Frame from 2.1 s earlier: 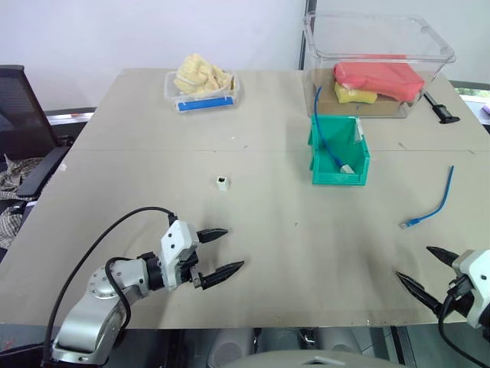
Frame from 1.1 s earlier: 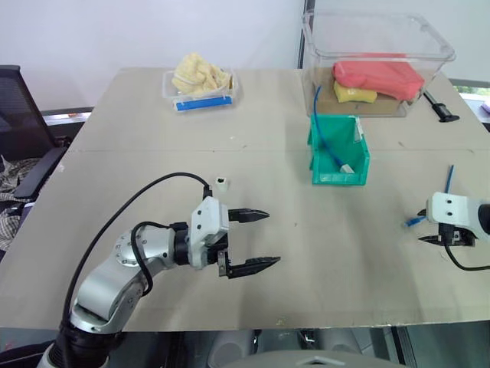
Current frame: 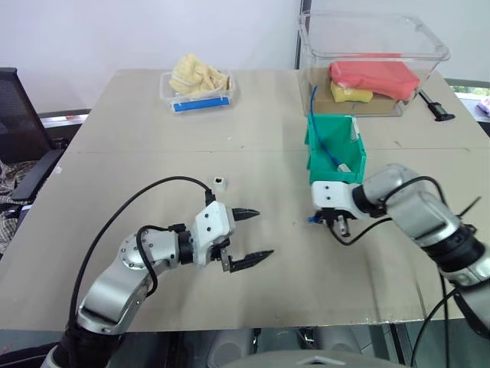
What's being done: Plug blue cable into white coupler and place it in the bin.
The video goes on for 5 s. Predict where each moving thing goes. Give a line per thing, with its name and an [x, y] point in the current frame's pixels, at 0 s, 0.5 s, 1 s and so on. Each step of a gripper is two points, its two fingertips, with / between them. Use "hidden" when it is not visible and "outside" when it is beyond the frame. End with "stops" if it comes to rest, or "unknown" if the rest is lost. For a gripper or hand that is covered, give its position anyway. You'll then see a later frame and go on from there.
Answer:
blue network cable: [348, 210] [350, 212] [350, 212] [352, 209] [356, 193] [363, 172] [364, 171] [366, 170] [368, 168] [377, 170] [380, 157]
white coupler: [221, 183] [221, 183] [221, 183] [221, 183] [221, 183] hidden hidden hidden hidden [221, 183] [251, 192]
left gripper: [260, 213]/[274, 251] [271, 211]/[282, 246] [296, 202]/[305, 232] [307, 214]/[309, 220] [310, 200]/[312, 207] [308, 182]/[311, 191] [308, 182]/[311, 191] [296, 180]/[302, 192] [242, 166]/[256, 191] [220, 170]/[227, 195] [252, 184]/[259, 202]
right gripper: [316, 215]/[315, 222] [330, 195]/[324, 232] [382, 215]/[355, 250] [382, 220]/[351, 245] [351, 203]/[331, 213] [316, 178]/[315, 184] [314, 179]/[313, 185] [317, 179]/[317, 185] [320, 179]/[320, 184] [328, 179]/[328, 185] [329, 184]/[327, 190]

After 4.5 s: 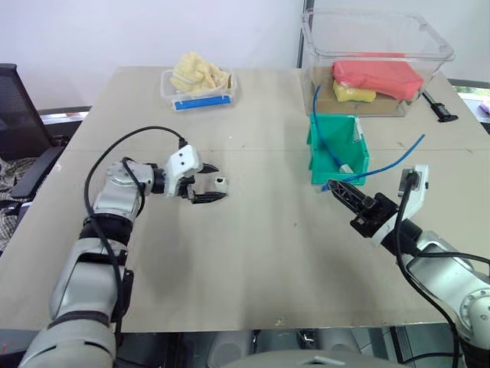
blue network cable: [377, 170] [380, 157] [384, 143] [325, 127] [294, 140] [284, 145] [279, 147] [271, 148] [268, 150] stops
white coupler: [221, 183] [251, 192] [280, 201] [299, 204] stops
left gripper: [220, 170]/[227, 195] [252, 184]/[259, 202] [285, 198]/[290, 209] [302, 202]/[307, 213] stops
right gripper: [328, 179]/[328, 185] [329, 184]/[327, 190] [330, 189]/[326, 195] [310, 190]/[307, 197] [299, 193]/[298, 201] [295, 195]/[294, 203] [294, 196]/[294, 203] [293, 196]/[293, 203] [294, 197]/[294, 204] [299, 185]/[295, 199] [310, 155]/[299, 186]

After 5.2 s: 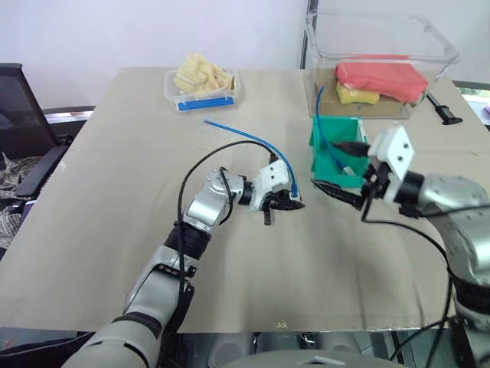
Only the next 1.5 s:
blue network cable: [265, 143] [293, 106] [317, 107] [320, 124]
white coupler: [295, 197] [328, 161] [335, 160] [334, 165]
left gripper: [300, 196]/[305, 205] [338, 155]/[342, 161] [348, 130]/[357, 139] [291, 143]/[308, 164]
right gripper: [331, 144]/[310, 180] [385, 168]/[347, 190] [410, 180]/[364, 196] [409, 171]/[369, 193]

